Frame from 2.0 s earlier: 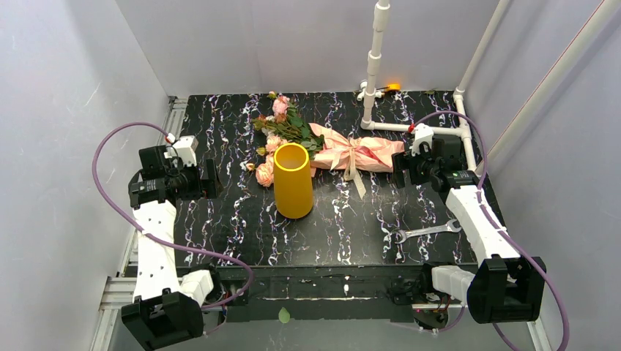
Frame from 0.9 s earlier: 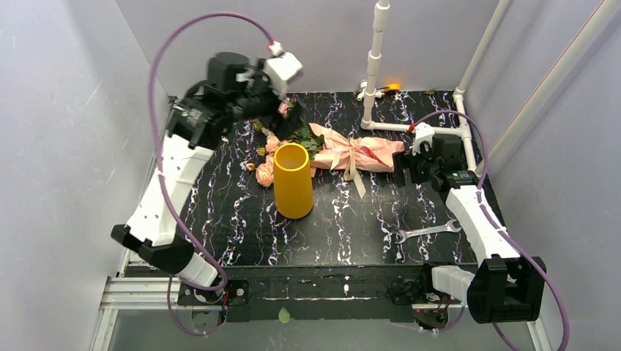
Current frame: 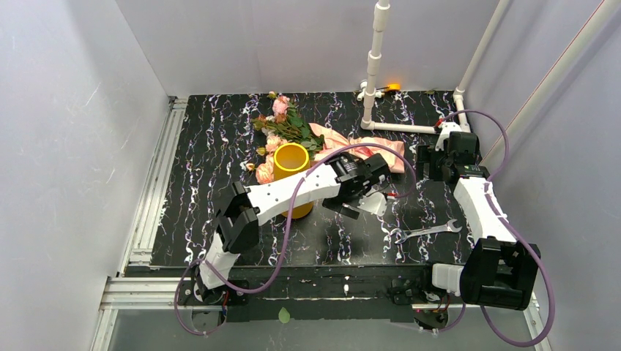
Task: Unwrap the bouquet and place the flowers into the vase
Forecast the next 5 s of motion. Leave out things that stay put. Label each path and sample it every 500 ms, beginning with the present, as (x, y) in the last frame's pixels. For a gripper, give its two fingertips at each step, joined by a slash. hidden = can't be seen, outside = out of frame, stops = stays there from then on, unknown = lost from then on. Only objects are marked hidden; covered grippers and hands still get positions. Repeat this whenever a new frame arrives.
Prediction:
yellow vase: (293, 180) (293, 180) (284, 180) (263, 182) (235, 183) (214, 172) (200, 159) (196, 155) stops
beige ribbon: (353, 167) (353, 167) (353, 167) (353, 167) (353, 167) (353, 167) (353, 167) (353, 167) (353, 167) (353, 167) (344, 179)
robot's left gripper: (338, 177)/(329, 199) (321, 180)/(313, 202) (307, 187)/(300, 209) (284, 192)/(278, 215) (259, 191)/(250, 213) (240, 180)/(231, 202) (229, 167)/(223, 189) (234, 160)/(230, 182) (266, 170)/(267, 197) (281, 187)/(288, 214) (276, 186)/(288, 211)
robot's right gripper: (418, 170)/(447, 170) (422, 168)/(451, 169) (421, 168)/(451, 169) (420, 168)/(449, 169) (419, 170)/(447, 170) (416, 171)/(444, 171) (411, 173)/(438, 172) (407, 176)/(433, 175) (391, 159)/(415, 153) (361, 139)/(381, 131) (358, 178)/(375, 171)

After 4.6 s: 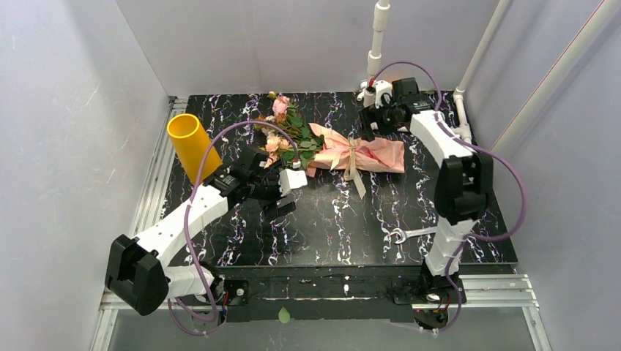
rose bouquet in pink paper: (321, 146) (321, 159) (321, 171) (319, 174) (315, 179) (313, 180) (312, 180) (312, 180) (306, 182) (301, 183) (301, 183)
beige ribbon: (353, 167) (343, 181) (334, 193) (331, 196) (326, 201) (327, 200) (328, 200) (327, 200) (319, 201) (311, 201) (308, 201)
robot's left gripper: (281, 186)/(288, 213) (276, 186)/(288, 211) (280, 186)/(292, 211) (290, 188)/(297, 214) (295, 190)/(298, 207) (300, 198)/(300, 210) (310, 190)/(310, 204) (311, 193)/(311, 203) (310, 192)/(310, 192) (309, 188)/(309, 188) (309, 187)/(309, 187)
robot's right gripper: (362, 136)/(383, 127) (359, 173)/(376, 166) (346, 222)/(357, 211) (357, 172)/(373, 162) (359, 204)/(370, 197) (345, 219)/(352, 210) (360, 184)/(372, 174) (355, 192)/(365, 182) (356, 191)/(367, 179) (342, 199)/(349, 188) (322, 223)/(326, 218)

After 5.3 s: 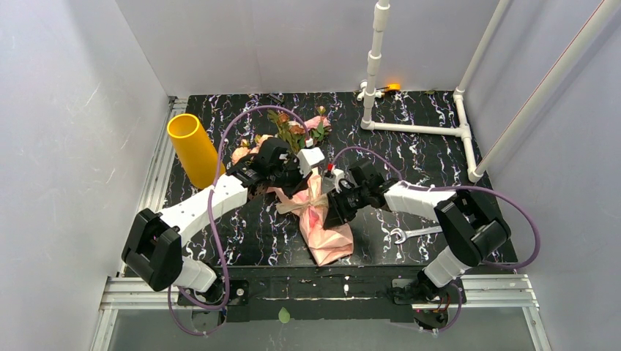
beige ribbon: (307, 201) (306, 199) (304, 197) (301, 190) (297, 180) (291, 174) (283, 168) (276, 162) (279, 185) (286, 207) (290, 214)
robot's left gripper: (309, 186)/(309, 186) (307, 183)/(307, 183) (296, 174)/(296, 174) (284, 148)/(284, 148) (273, 121)/(273, 121) (247, 78)/(247, 78) (234, 66)/(234, 66) (212, 42)/(212, 42) (258, 104)/(258, 104) (272, 176)/(272, 176) (283, 176)/(293, 192)
robot's right gripper: (323, 227)/(326, 225) (323, 228)/(326, 226) (323, 228)/(326, 226) (323, 228)/(327, 226) (324, 228)/(328, 225) (324, 228)/(328, 225) (323, 228)/(328, 225) (323, 228)/(328, 224) (322, 227)/(329, 222) (319, 207)/(326, 201) (339, 186)/(350, 182)

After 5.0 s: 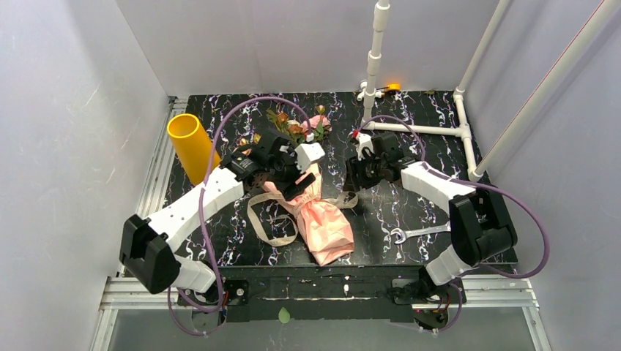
robot's left gripper: (293, 175)/(303, 191) (301, 180)/(311, 200) (302, 185)/(309, 200) (305, 189)/(309, 198) (306, 190)/(311, 203) (298, 185)/(302, 194) (297, 179)/(300, 184) (300, 185)/(301, 187) (296, 187)/(297, 189) (292, 184)/(294, 187) (292, 190)/(292, 190)
robot's right gripper: (343, 188)/(356, 183) (355, 191)/(357, 191) (352, 149)/(352, 149) (352, 147)/(352, 147) (352, 178)/(365, 175) (332, 202)/(338, 201) (327, 198)/(333, 197) (324, 188)/(332, 185) stops

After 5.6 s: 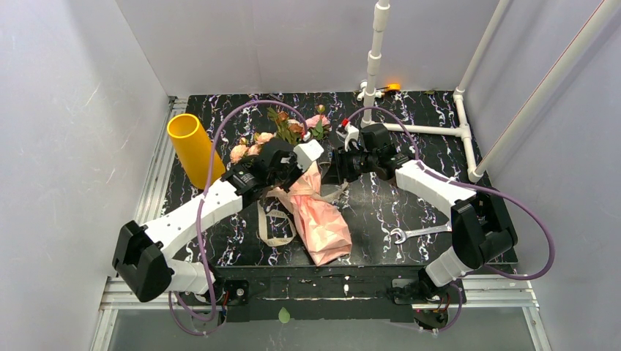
beige ribbon: (294, 209) (293, 209) (293, 208) (292, 205) (292, 205) (292, 206) (292, 207) (292, 207) (292, 205) (290, 201) (289, 198)
robot's left gripper: (295, 172)/(295, 172) (298, 168)/(298, 168) (297, 167)/(297, 167) (293, 174)/(293, 174) (294, 171)/(301, 176) (301, 169)/(309, 175) (298, 170)/(308, 175) (303, 171)/(308, 174) (305, 171)/(305, 171) (304, 161)/(304, 161) (307, 155)/(307, 155)
robot's right gripper: (321, 181)/(329, 178) (308, 181)/(317, 177) (309, 187)/(313, 185) (305, 167)/(306, 167) (303, 159)/(303, 159) (301, 158)/(301, 158) (298, 156)/(298, 156) (296, 155)/(296, 155) (298, 154)/(306, 157) (309, 166)/(321, 166) (302, 183)/(308, 180)

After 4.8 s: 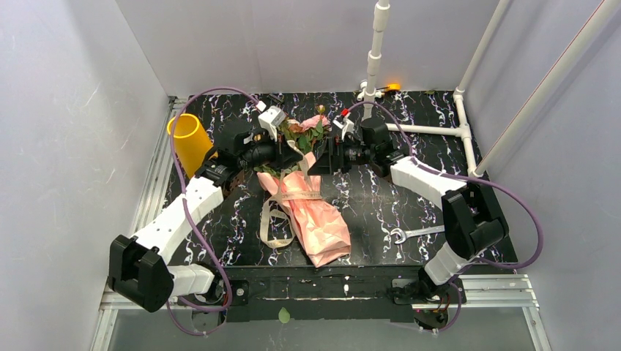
beige ribbon: (289, 198) (289, 198) (295, 195) (301, 193) (306, 197) (304, 198) (312, 174) (325, 175) (331, 175) (331, 165) (331, 160)
robot's left gripper: (304, 156)/(304, 156) (305, 153)/(305, 153) (289, 153)/(300, 161) (261, 176)/(276, 193) (257, 223)/(262, 246) (267, 234)/(267, 234) (275, 186)/(275, 186) (337, 112)/(337, 112) (312, 126)/(329, 140) (274, 185)/(287, 203) (275, 191)/(286, 207)
robot's right gripper: (308, 172)/(319, 170) (303, 179)/(305, 178) (311, 147)/(311, 147) (327, 147)/(327, 147) (341, 152)/(341, 152) (346, 169)/(346, 169) (346, 184)/(346, 184) (346, 190)/(346, 190) (343, 174)/(343, 174) (333, 138)/(333, 138) (335, 122)/(335, 122)

